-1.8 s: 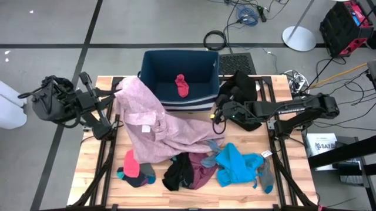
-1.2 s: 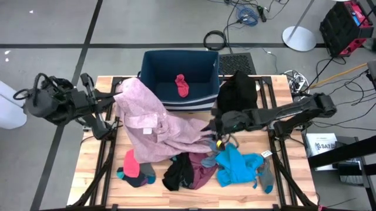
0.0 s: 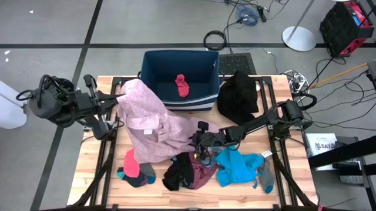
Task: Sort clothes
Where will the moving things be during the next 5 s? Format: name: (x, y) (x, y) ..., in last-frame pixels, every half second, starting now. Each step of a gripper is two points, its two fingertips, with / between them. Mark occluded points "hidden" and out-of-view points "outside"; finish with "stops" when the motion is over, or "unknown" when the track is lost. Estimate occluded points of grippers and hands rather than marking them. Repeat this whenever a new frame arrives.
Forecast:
light pink shirt: (159, 128) (157, 128) (158, 134) (161, 141) (163, 146) (164, 148) (166, 148) (167, 148) (170, 146) (173, 144) (169, 129)
robot's left gripper: (127, 96)/(127, 96) (127, 96)/(127, 96) (132, 107)/(132, 107) (144, 119)/(144, 119) (158, 130)/(158, 130) (170, 130)/(170, 130) (172, 129)/(172, 132) (180, 127)/(180, 136) (186, 128)/(186, 132) (186, 130)/(186, 131) (166, 112)/(166, 112)
robot's right gripper: (188, 143)/(188, 139) (184, 135)/(184, 135) (164, 119)/(164, 119) (162, 122)/(162, 122) (169, 126)/(169, 126) (176, 127)/(176, 127) (176, 126)/(176, 126) (176, 125)/(176, 125) (178, 126)/(178, 126) (188, 129)/(188, 127) (201, 127)/(201, 116)

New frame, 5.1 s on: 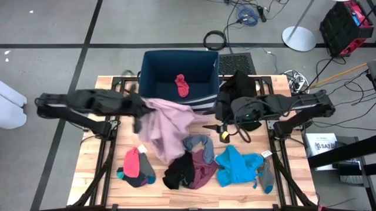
light pink shirt: (167, 125) (137, 123) (149, 127) stops
robot's left gripper: (157, 107)/(157, 107) (132, 102)/(132, 102) (141, 116)/(142, 117) (146, 122)/(147, 123) (148, 116)/(149, 121) (143, 115)/(144, 121) (147, 98)/(150, 104) (142, 92)/(145, 98) (140, 91)/(144, 97) (144, 111)/(145, 117) (141, 141)/(139, 146)
robot's right gripper: (203, 126)/(203, 115) (206, 127)/(207, 117) (205, 134)/(206, 125) (203, 134)/(203, 125) (203, 134)/(203, 125) (195, 140)/(195, 131) (165, 161)/(162, 151) (141, 171)/(137, 163) (139, 173)/(136, 165) (144, 167)/(141, 159) (158, 158)/(155, 151)

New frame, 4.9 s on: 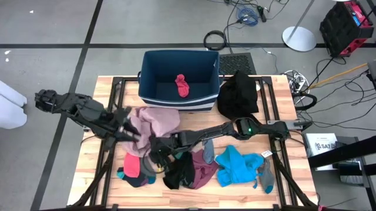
bright pink sock: (132, 164) (132, 164) (132, 164) (132, 163) (132, 163) (141, 158) (153, 151) (164, 145) (175, 141) (189, 137) (189, 134)
robot's left gripper: (143, 135)/(141, 140) (134, 167)/(134, 171) (134, 177)/(133, 182) (134, 174)/(133, 180) (133, 170)/(132, 175) (132, 169)/(132, 174) (132, 171)/(132, 172) (156, 150)/(156, 151) (174, 141)/(174, 142) (185, 135)/(185, 135) (188, 131)/(188, 131)
robot's right gripper: (155, 161)/(151, 153) (179, 153)/(175, 145) (182, 160)/(178, 152) (182, 160)/(179, 152) (182, 159)/(179, 152) (180, 160)/(177, 152) (180, 155)/(178, 146) (204, 149)/(203, 138) (200, 148)/(200, 138) (195, 139)/(193, 129) (188, 134)/(186, 125)

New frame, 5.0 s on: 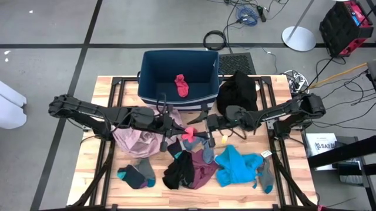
bright pink sock: (189, 134) (189, 127) (196, 101) (194, 77) (190, 74) (186, 88) (182, 95) stops
robot's left gripper: (188, 131)/(188, 131) (181, 118)/(181, 123) (170, 121)/(171, 128) (168, 119)/(170, 127) (164, 111)/(168, 118) (156, 113)/(158, 121) (159, 117)/(160, 125) (159, 118)/(160, 125) (159, 123)/(160, 131) (165, 139)/(165, 146) (169, 149)/(169, 155)
robot's right gripper: (188, 134)/(186, 125) (189, 123)/(189, 123) (198, 102)/(198, 102) (194, 69)/(194, 69) (185, 71)/(185, 71) (188, 77)/(188, 75) (197, 82)/(199, 74) (216, 79)/(219, 70) (206, 127)/(205, 117) (201, 151)/(200, 143) (197, 157)/(196, 148)

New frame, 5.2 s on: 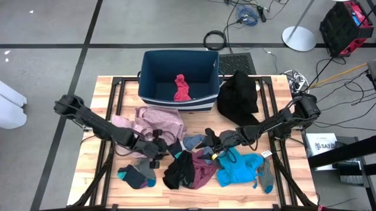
navy sock with teal and purple patches: (175, 148) (175, 149) (177, 149) (182, 147) (184, 146) (184, 145) (186, 144) (189, 113) (190, 99) (191, 97) (191, 95)
robot's left gripper: (170, 147)/(169, 154) (174, 147)/(172, 153) (173, 149)/(172, 153) (178, 144)/(178, 145) (180, 142)/(180, 143) (181, 144)/(181, 144) (176, 140)/(175, 146) (168, 133)/(167, 141) (166, 135)/(166, 142) (163, 142)/(162, 149) (161, 145)/(160, 152)
robot's right gripper: (197, 157)/(195, 149) (196, 157)/(194, 148) (195, 157)/(194, 148) (194, 156)/(192, 147) (186, 150)/(185, 140) (182, 144)/(182, 139) (183, 141)/(183, 141) (188, 120)/(188, 119) (191, 68)/(191, 68) (185, 75)/(186, 73) (186, 75)/(189, 69)

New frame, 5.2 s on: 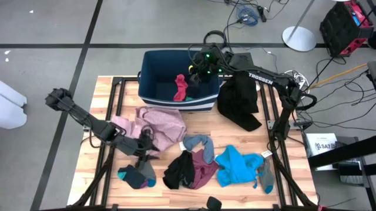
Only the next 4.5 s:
navy sock with teal and purple patches: (133, 176) (133, 176) (133, 176) (133, 176) (133, 176) (140, 176) (153, 169) (169, 152) (172, 147) (173, 144)
robot's left gripper: (160, 151)/(159, 159) (149, 175)/(147, 181) (139, 177)/(140, 184) (139, 179)/(140, 186) (139, 178)/(139, 181) (140, 181)/(140, 181) (153, 166)/(153, 166) (163, 152)/(163, 152) (167, 146)/(167, 146) (167, 143)/(167, 146)
robot's right gripper: (186, 75)/(190, 69) (186, 109)/(187, 100) (195, 133)/(196, 124) (195, 134)/(197, 125) (195, 134)/(197, 125) (195, 135)/(197, 126) (185, 149)/(184, 139) (178, 151)/(176, 140) (172, 149)/(171, 139) (172, 140)/(172, 140)

